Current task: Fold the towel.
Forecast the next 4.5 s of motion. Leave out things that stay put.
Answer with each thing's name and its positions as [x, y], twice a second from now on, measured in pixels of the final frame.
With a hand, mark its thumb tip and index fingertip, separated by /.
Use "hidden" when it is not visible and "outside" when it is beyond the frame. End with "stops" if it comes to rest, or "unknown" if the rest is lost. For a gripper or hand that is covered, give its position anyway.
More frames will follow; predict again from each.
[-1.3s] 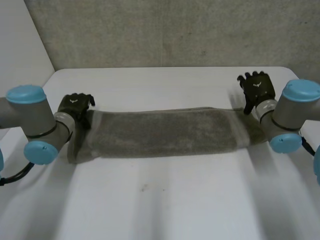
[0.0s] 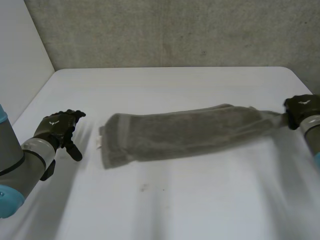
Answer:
gray towel: [187, 134] [219, 137] [198, 139] [198, 139] [199, 139] [199, 140] [192, 139] [180, 137] [179, 140] [179, 142]
left hand: [79, 159]/[85, 115] [81, 160]/[87, 116] [106, 145]/[115, 98] [155, 134]/[169, 86] [181, 157]/[197, 115] [161, 157]/[170, 116] [143, 153]/[147, 110] [142, 149]/[146, 102] [160, 151]/[167, 107] [171, 152]/[179, 109]
right hand: [290, 126]/[285, 112] outside [185, 142]/[171, 115] [230, 144]/[213, 104] [244, 170]/[231, 138] [247, 160]/[239, 140] [213, 151]/[206, 137] [172, 144]/[162, 125] [198, 141]/[189, 108] [214, 140]/[205, 97]

